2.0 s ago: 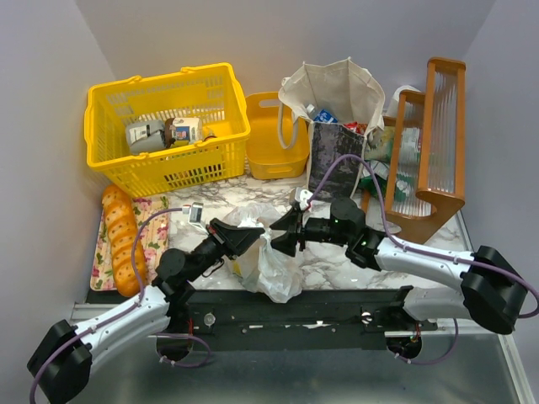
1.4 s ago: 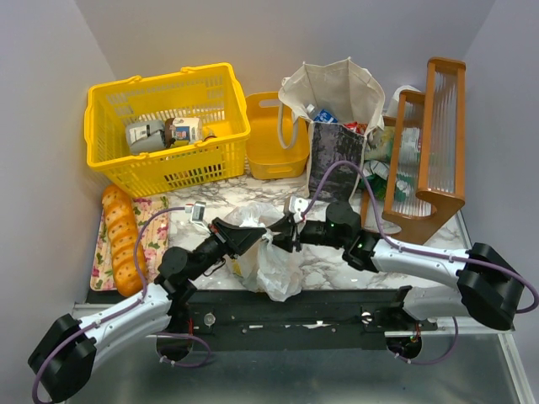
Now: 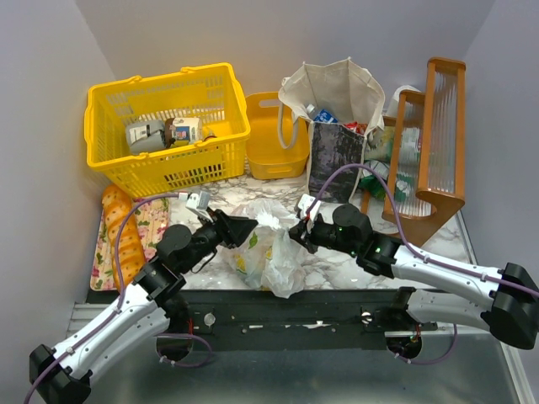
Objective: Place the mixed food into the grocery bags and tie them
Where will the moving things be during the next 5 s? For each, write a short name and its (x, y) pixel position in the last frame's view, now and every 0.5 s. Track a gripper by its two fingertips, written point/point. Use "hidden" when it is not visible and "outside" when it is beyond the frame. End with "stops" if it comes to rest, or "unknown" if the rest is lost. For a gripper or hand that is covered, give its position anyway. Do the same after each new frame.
white plastic grocery bag: (268, 247) (271, 244) (274, 241) (279, 236) (281, 230) (279, 230) (279, 231) (279, 231) (279, 230) (279, 230) (280, 219)
robot's left gripper: (249, 218)/(256, 220) (258, 221)/(258, 221) (248, 225)/(248, 225) (241, 223)/(241, 223) (226, 219)/(226, 219) (225, 220)/(225, 220) (224, 222)/(243, 220) (228, 228)/(245, 220) (233, 226)/(245, 218) (239, 220)/(239, 220) (226, 203)/(226, 203)
robot's right gripper: (285, 233)/(285, 233) (286, 234)/(286, 234) (295, 222)/(295, 222) (316, 212)/(316, 212) (324, 210)/(324, 210) (324, 215)/(324, 215) (306, 215)/(328, 211) (300, 207)/(319, 219) (299, 207)/(313, 221) (305, 208)/(305, 208) (314, 193)/(314, 193)

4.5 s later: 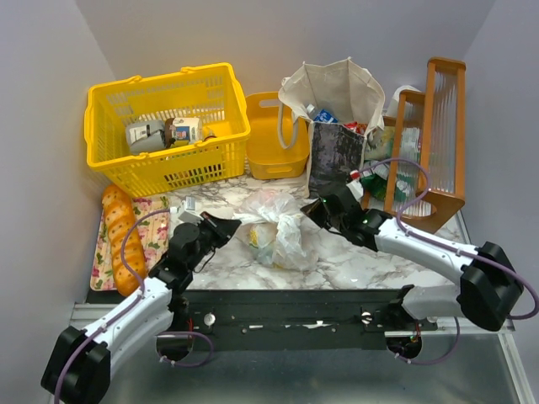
white plastic grocery bag: (279, 230) (280, 219) (283, 225) (284, 230) (283, 230) (283, 231) (282, 233) (278, 226) (317, 110) (334, 66) (330, 103)
robot's left gripper: (239, 220)/(239, 220) (226, 203)/(226, 203) (217, 217)/(217, 217) (216, 220)/(216, 220) (173, 211)/(192, 198) (164, 174)/(191, 167) (163, 178)/(191, 174) (162, 181)/(191, 176) (162, 181)/(191, 176) (167, 182)/(196, 178) (172, 182)/(200, 179)
robot's right gripper: (305, 208)/(305, 208) (314, 193)/(314, 193) (325, 209)/(325, 209) (328, 210)/(328, 210) (327, 203)/(349, 205) (271, 209)/(293, 191) (272, 239)/(291, 218) (274, 216)/(274, 216) (331, 66)/(331, 66) (344, 52)/(344, 52) (343, 92)/(343, 92)

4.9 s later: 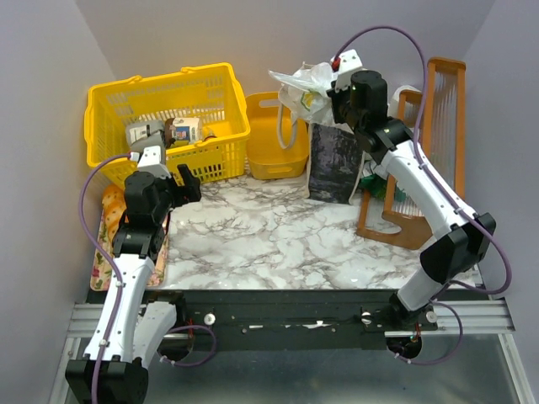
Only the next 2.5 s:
white plastic grocery bag: (328, 100) (334, 110) (335, 115) stops
robot's left gripper: (170, 182)/(198, 179) (172, 182)/(200, 179) (173, 183)/(201, 180) (172, 177)/(200, 173) (157, 157)/(187, 151) (154, 159)/(184, 152)
robot's right gripper: (337, 100)/(337, 100) (345, 119)/(345, 119) (334, 130)/(351, 126) (332, 96)/(363, 93) (381, 122)/(414, 124) (389, 148)/(423, 151)

